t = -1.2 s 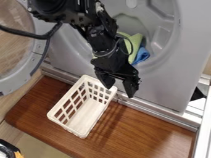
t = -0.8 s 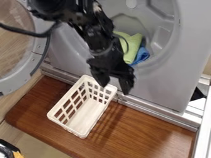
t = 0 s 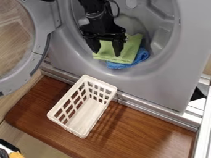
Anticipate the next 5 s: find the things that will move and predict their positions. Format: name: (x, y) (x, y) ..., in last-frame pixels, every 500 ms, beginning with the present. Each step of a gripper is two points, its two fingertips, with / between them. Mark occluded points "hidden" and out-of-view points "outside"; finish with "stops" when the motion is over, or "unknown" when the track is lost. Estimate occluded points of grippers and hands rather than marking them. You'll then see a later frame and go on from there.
green cloth: (119, 48) (119, 49) (120, 50) (118, 44) (116, 38) (116, 37) (128, 60) (141, 84) (148, 112) (152, 136) (150, 139)
blue cloth: (129, 57) (129, 58) (130, 59) (126, 57) (122, 55) (122, 59) (132, 83) (141, 109) (149, 133) (154, 151) (156, 148)
black robot gripper: (96, 53)/(117, 56) (99, 60)/(114, 63) (103, 65)/(111, 67) (101, 60)/(107, 61) (98, 53)/(104, 54) (98, 54)/(103, 55) (108, 76)/(113, 77) (118, 99)/(123, 100) (125, 126)/(130, 128) (129, 148)/(136, 150) (123, 150)/(136, 156)

